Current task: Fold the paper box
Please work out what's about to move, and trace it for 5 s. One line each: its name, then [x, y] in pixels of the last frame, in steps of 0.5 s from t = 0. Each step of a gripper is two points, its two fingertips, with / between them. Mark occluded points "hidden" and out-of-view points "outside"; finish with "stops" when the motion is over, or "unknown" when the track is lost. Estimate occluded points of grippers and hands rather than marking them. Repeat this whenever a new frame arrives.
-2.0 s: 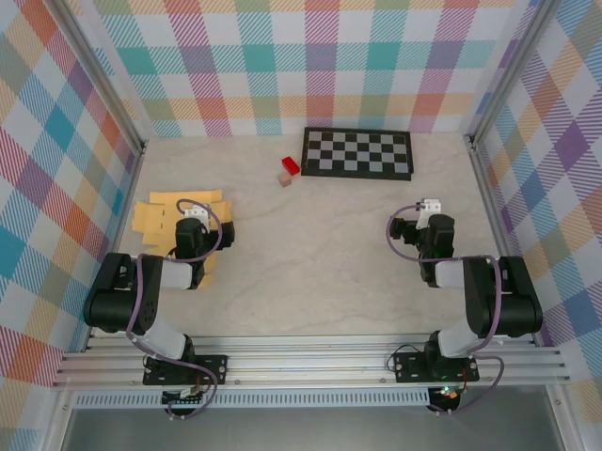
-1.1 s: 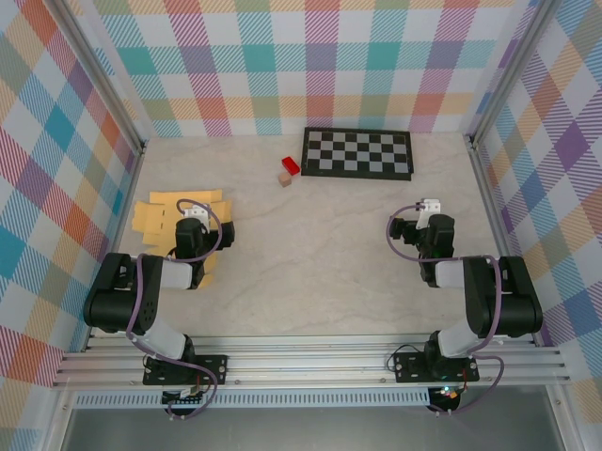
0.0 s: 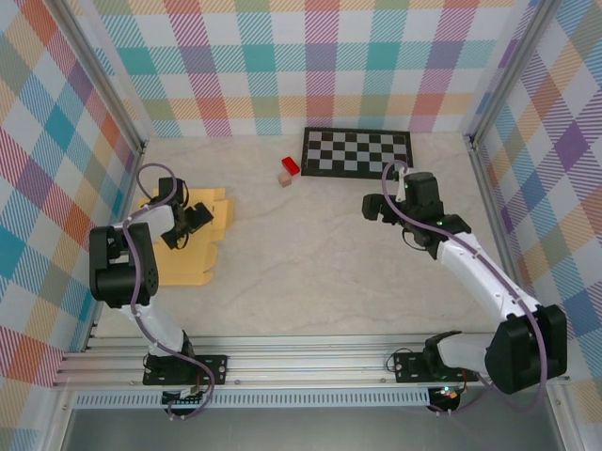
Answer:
yellow paper box: [182, 235] [209, 244] [280, 260] [281, 261] [281, 261] [296, 260] [311, 262] stops
robot's left gripper: [180, 238]/[205, 220] [207, 249]/[234, 232] [273, 261]/[301, 246] [228, 231]/[254, 210] [205, 241]/[229, 220] [216, 243]/[239, 224] [229, 238]/[254, 224] [224, 238]/[251, 224] [227, 240]/[253, 227] [229, 242]/[256, 230] [229, 244]/[256, 231]
robot's right gripper: [368, 202]/[401, 203] [360, 200]/[393, 202] [362, 212]/[394, 215] [328, 232]/[358, 231] [280, 248]/[308, 243] [304, 266]/[329, 254] [308, 220]/[324, 203] [324, 208]/[328, 196] [326, 220]/[328, 210] [329, 225]/[330, 217] [330, 223]/[330, 223]

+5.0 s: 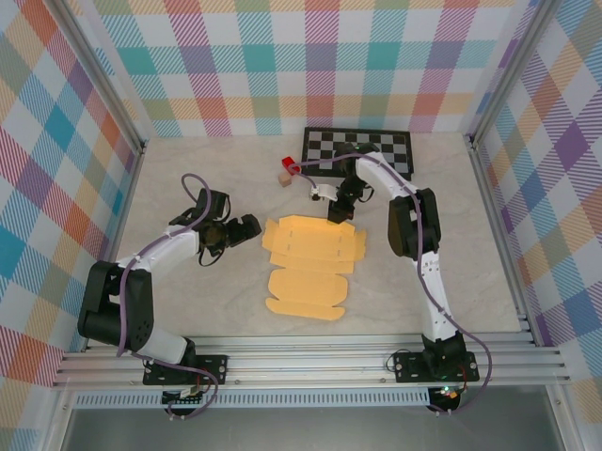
yellow paper box: [311, 264] [315, 244] [319, 224] [320, 236] [320, 237] [312, 236] [316, 253] [315, 257] stops
robot's left gripper: [229, 244]/[256, 231] [230, 236]/[256, 224] [263, 177]/[281, 191] [282, 178]/[295, 196] [307, 195]/[313, 207] [312, 191]/[321, 199] [274, 199]/[285, 204] [262, 247]/[277, 251] [275, 242]/[290, 244] [292, 248]/[304, 247] [296, 249]/[308, 245]
robot's right gripper: [330, 223]/[330, 223] [329, 206]/[329, 206] [350, 192]/[350, 192] [352, 206]/[352, 206] [352, 208]/[352, 207] [347, 210]/[347, 210] [348, 216]/[348, 216] [345, 218]/[345, 218] [345, 221]/[345, 220] [344, 219]/[344, 219] [346, 229]/[346, 229]

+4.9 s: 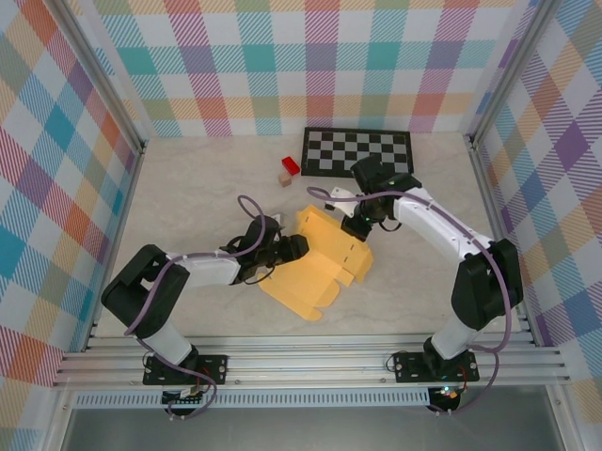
yellow paper box: [315, 259] [325, 267] [330, 264] [331, 257] [333, 259] [335, 260] [333, 262] [332, 260] [331, 257] stops
robot's left gripper: [295, 249]/[307, 245] [275, 237]/[291, 237] [260, 239]/[275, 240] [261, 242]/[274, 246] [281, 240]/[293, 247] [297, 245]/[306, 253] [304, 246]/[315, 254] [302, 244]/[311, 249] [307, 231]/[312, 232] [306, 227]/[308, 228] [306, 227]/[308, 228]
robot's right gripper: [345, 228]/[345, 228] [351, 232]/[351, 231] [348, 225]/[348, 225] [346, 219]/[346, 219] [346, 222]/[346, 221] [346, 223]/[346, 223] [346, 229]/[346, 229] [348, 232]/[348, 232] [347, 233]/[347, 233] [345, 231]/[346, 229] [355, 210]/[360, 203]

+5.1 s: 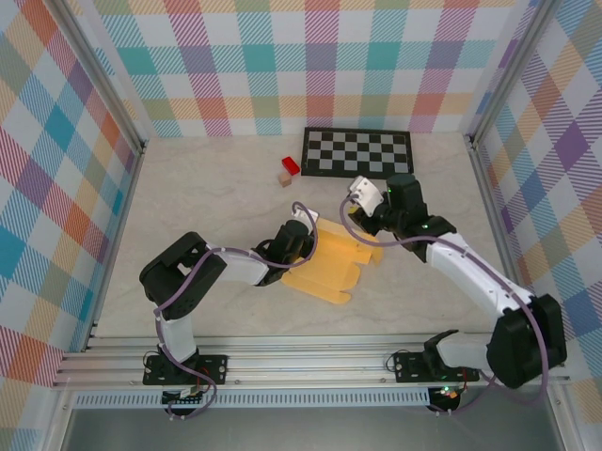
yellow paper box: [329, 255] [329, 256] [328, 255] [327, 254] [326, 254] [327, 249] [327, 245] [324, 243] stops
robot's left gripper: [307, 227]/[309, 228] [308, 228]/[310, 229] [296, 238]/[305, 244] [295, 235]/[305, 239] [307, 232]/[311, 233] [308, 223]/[310, 224] [291, 229]/[303, 232] [300, 211]/[312, 215] [310, 212]/[312, 213] [290, 215]/[303, 221] [306, 207]/[317, 215]
robot's right gripper: [350, 210]/[356, 203] [338, 230]/[343, 224] [338, 230]/[343, 224] [338, 228]/[343, 223] [337, 228]/[342, 224] [338, 222]/[343, 218] stops

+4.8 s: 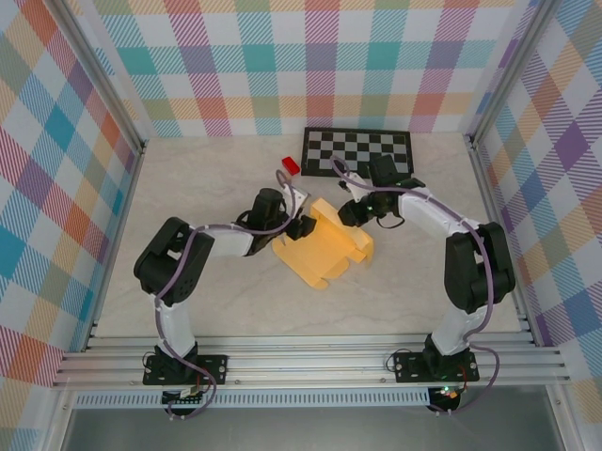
robot's left gripper: [301, 210]/[314, 219] [315, 211]/[321, 216] [319, 215]/[320, 216] [301, 218]/[303, 219] [294, 222]/[296, 222] [292, 223]/[294, 223] [290, 223]/[291, 223] [289, 224]/[291, 224] [289, 224]/[290, 225] stops
robot's right gripper: [340, 218]/[345, 215] [339, 219]/[344, 216] [343, 216]/[348, 214] [353, 195]/[363, 195] [343, 216]/[355, 220] [329, 218]/[340, 223] [328, 217]/[339, 222] [344, 220]/[354, 223] [353, 230]/[356, 231] [359, 223]/[362, 224] [348, 220]/[349, 221]

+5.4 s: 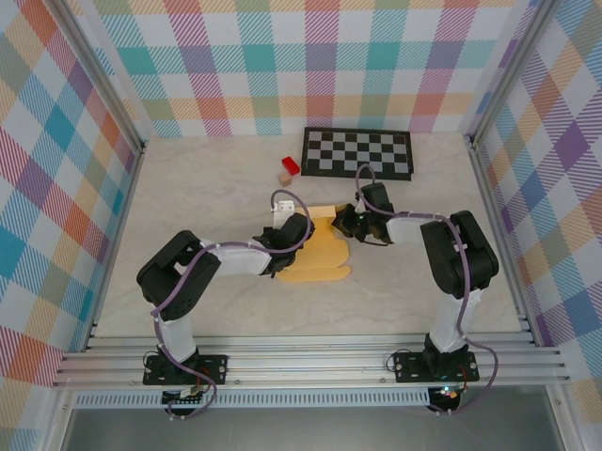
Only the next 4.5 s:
robot's right gripper: [331, 224]/[332, 225] [328, 226]/[329, 226] [328, 231]/[329, 232] [330, 231]/[332, 233] [367, 196]/[376, 198] [355, 211]/[361, 204] [340, 225]/[343, 217] [335, 228]/[339, 220] [329, 229]/[334, 221] [339, 222]/[347, 215]

